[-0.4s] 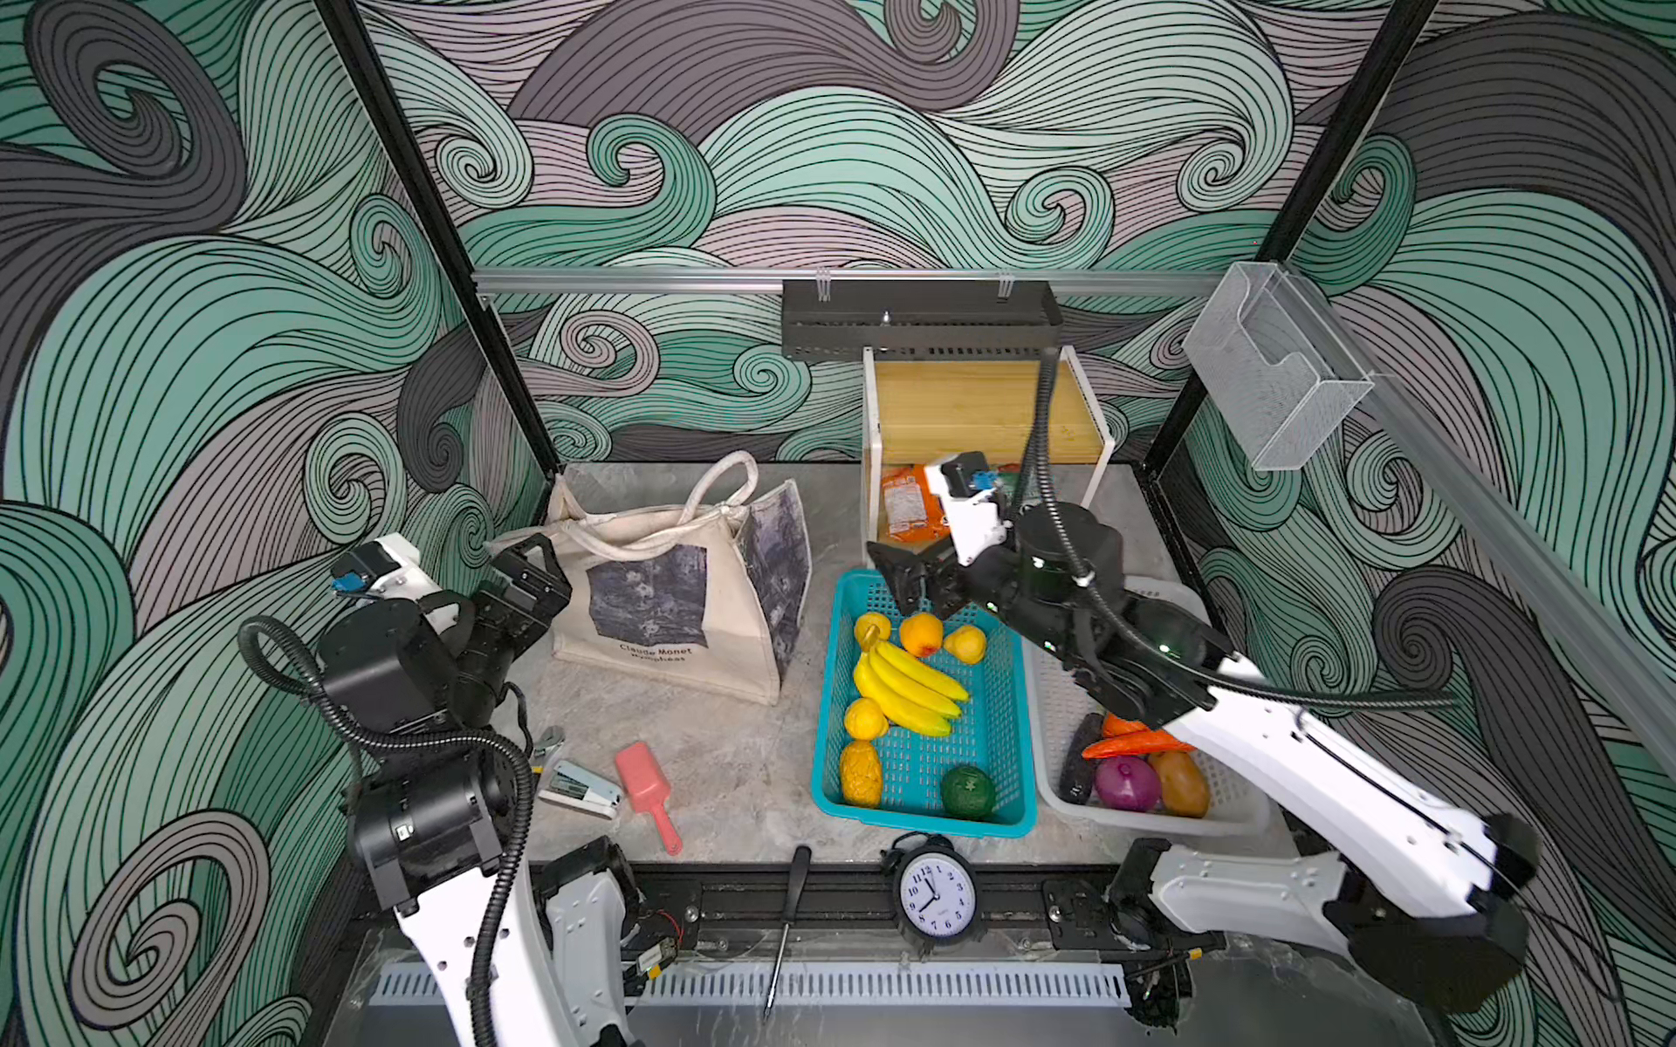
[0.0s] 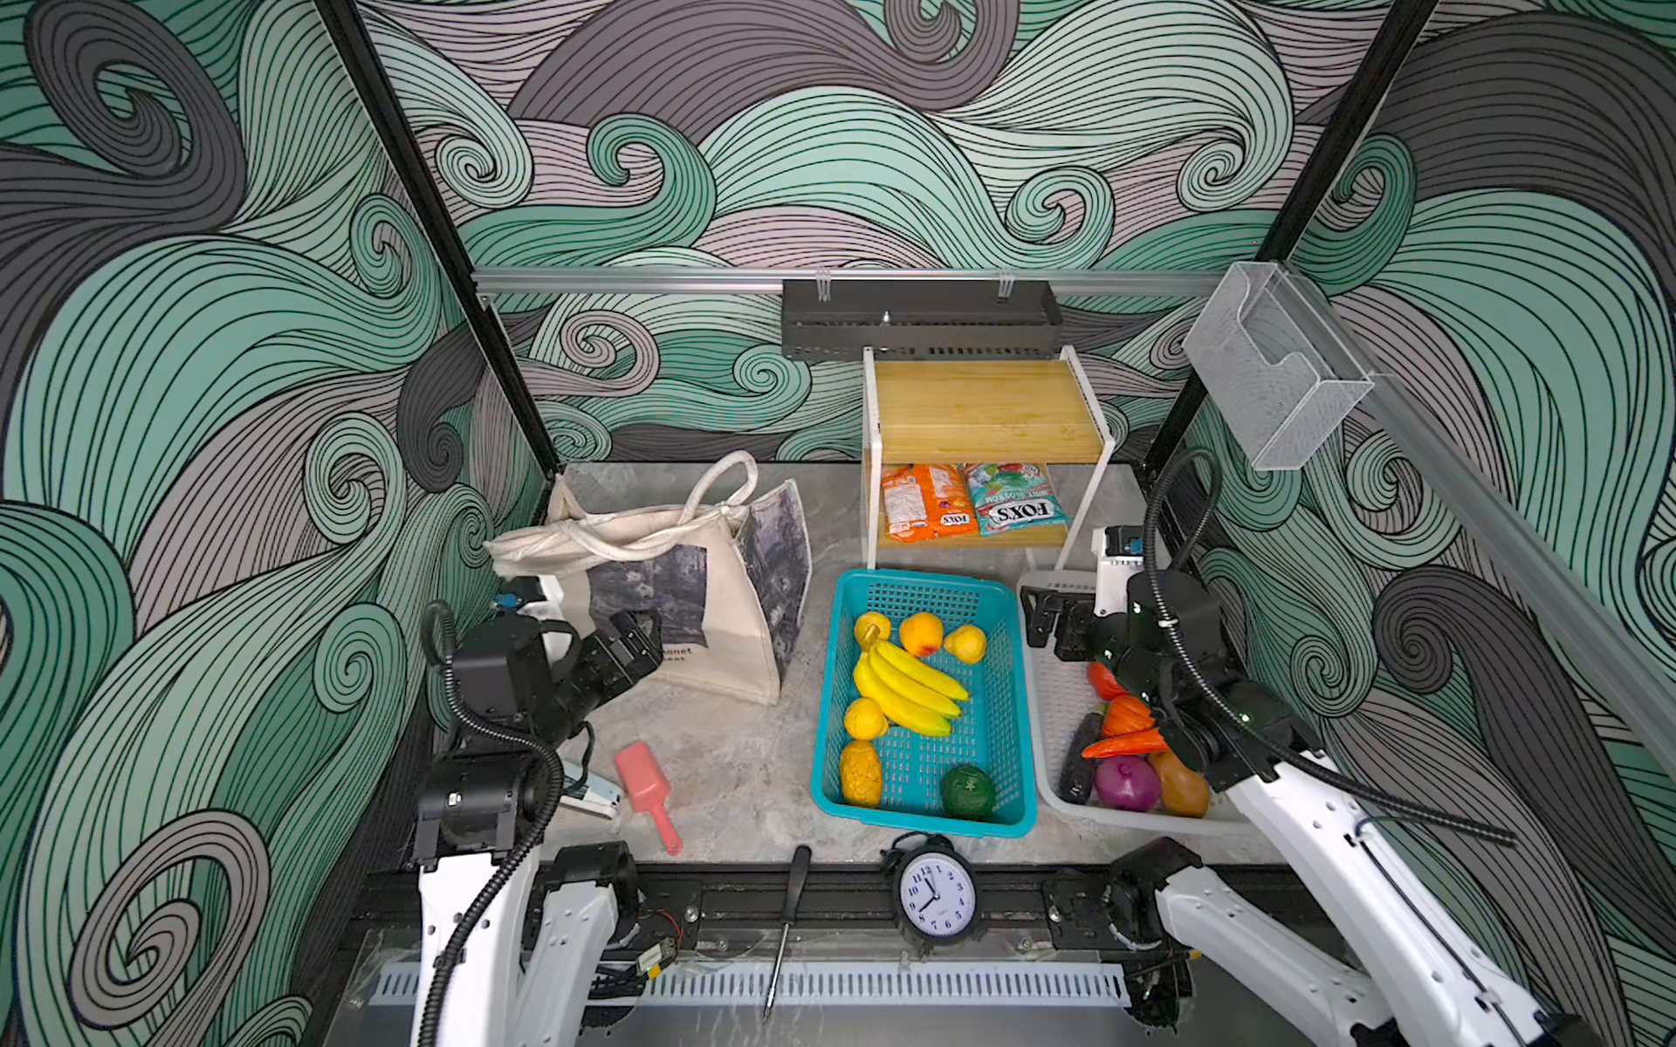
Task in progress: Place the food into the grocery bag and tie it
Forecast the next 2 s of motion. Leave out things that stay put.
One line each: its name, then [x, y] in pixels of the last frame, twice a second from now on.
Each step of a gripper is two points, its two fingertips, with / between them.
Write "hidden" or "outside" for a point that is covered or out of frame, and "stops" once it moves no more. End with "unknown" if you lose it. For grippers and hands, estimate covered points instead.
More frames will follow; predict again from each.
robot's left gripper: [601, 650]/[657, 614] [620, 650]/[687, 631] [585, 633]/[653, 617] [577, 621]/[640, 604] [602, 617]/[661, 605]
robot's right gripper: [1023, 592]/[1094, 593] [1067, 619]/[1136, 638] [1066, 615]/[1133, 625] [1058, 603]/[1123, 611] [1047, 600]/[1112, 606]

